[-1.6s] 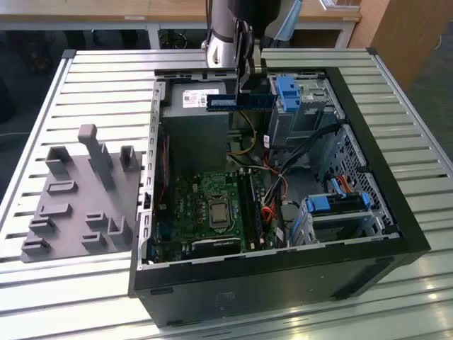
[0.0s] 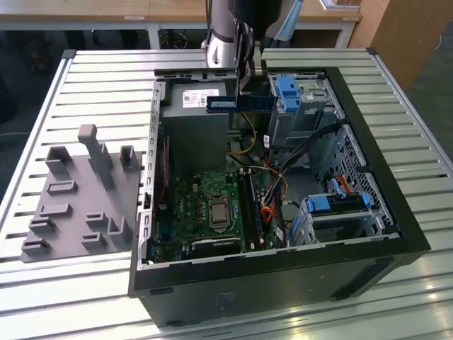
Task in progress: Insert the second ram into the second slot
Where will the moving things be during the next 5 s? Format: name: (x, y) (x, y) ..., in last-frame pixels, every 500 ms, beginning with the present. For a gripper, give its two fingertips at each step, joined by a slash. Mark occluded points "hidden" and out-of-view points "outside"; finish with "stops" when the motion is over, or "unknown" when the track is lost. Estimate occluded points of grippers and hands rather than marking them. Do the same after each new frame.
blue RAM stick: (241, 104) (242, 105) (242, 107) (242, 108) (242, 109) (242, 111) (243, 113) (243, 115) stops
black robot gripper: (243, 99)/(243, 96) (244, 101)/(244, 97) (244, 102)/(244, 99) (244, 104)/(244, 100) (244, 105)/(244, 101) (245, 106)/(245, 103) (245, 109)/(245, 105) (245, 111)/(245, 107) stops

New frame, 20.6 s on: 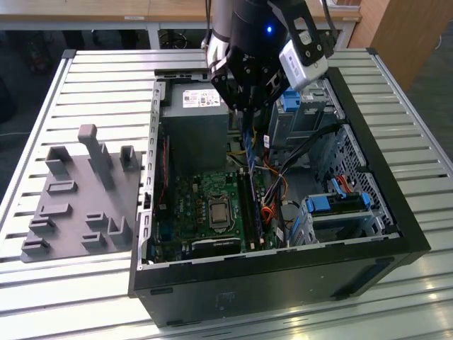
blue RAM stick: (247, 132) (247, 137) (246, 141) (246, 144) (246, 147) (246, 149) (246, 152) (246, 153) stops
black robot gripper: (245, 125)/(250, 125) (244, 130)/(249, 130) (244, 134)/(249, 134) (244, 137)/(249, 137) (244, 139)/(249, 139) (243, 142)/(248, 142) (243, 145)/(248, 145) (243, 146)/(248, 146) stops

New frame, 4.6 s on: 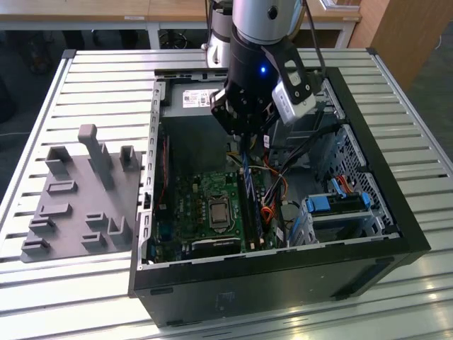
blue RAM stick: (245, 155) (245, 156) (245, 156) (245, 157) (245, 158) (245, 159) (245, 160) (245, 161) (244, 163) (244, 165) (244, 168)
black robot gripper: (243, 148)/(248, 148) (243, 149)/(248, 149) (242, 149)/(247, 149) (242, 150)/(247, 150) (242, 151)/(247, 151) (242, 152)/(247, 152) (242, 153)/(247, 153) (242, 154)/(247, 154) (242, 157)/(247, 157) (241, 159)/(246, 159) (241, 161)/(246, 161)

